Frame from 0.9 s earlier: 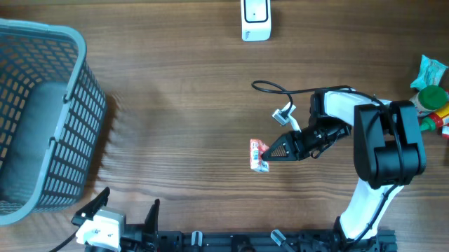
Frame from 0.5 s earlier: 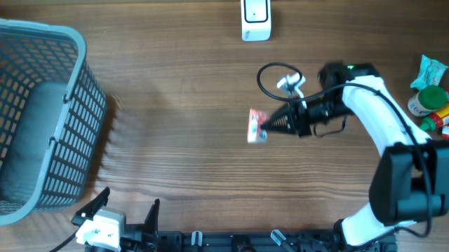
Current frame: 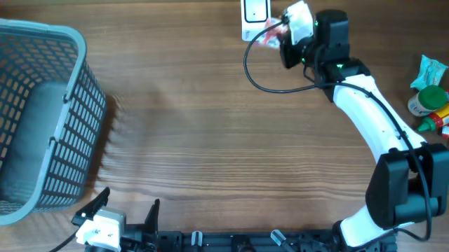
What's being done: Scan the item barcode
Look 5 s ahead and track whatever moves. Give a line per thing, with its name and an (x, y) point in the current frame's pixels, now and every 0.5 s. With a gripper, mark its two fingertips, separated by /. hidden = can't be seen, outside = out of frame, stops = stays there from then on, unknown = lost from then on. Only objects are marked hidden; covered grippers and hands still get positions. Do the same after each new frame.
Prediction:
red and white tissue pack: (270, 33) (266, 10) hidden hidden (400, 76) stops
robot's right gripper: (280, 35)/(281, 34) outside (269, 3)/(269, 2) (414, 58)/(415, 58) (383, 54)/(420, 68) (379, 79)/(400, 116) (340, 74)/(381, 82) (337, 107)/(373, 105) (344, 130)/(382, 117) (343, 123)/(378, 119) (332, 126)/(363, 130)

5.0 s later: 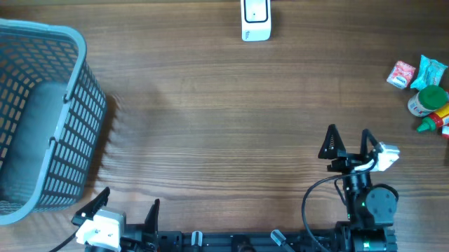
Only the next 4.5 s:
robot's left gripper: (112, 187)/(158, 199) (112, 187)/(158, 199) (112, 187)/(158, 199) (112, 187)/(158, 199) (112, 168)/(160, 186) (128, 126)/(168, 137) (126, 131)/(163, 137) stops
robot's right gripper: (332, 126)/(363, 130) (328, 127)/(362, 129) (327, 128)/(363, 129) (327, 128)/(363, 129) (327, 128)/(363, 129) (327, 128)/(363, 129) (327, 128)/(363, 129) (327, 128)/(363, 129) (327, 128)/(363, 129) (323, 130)/(362, 127)

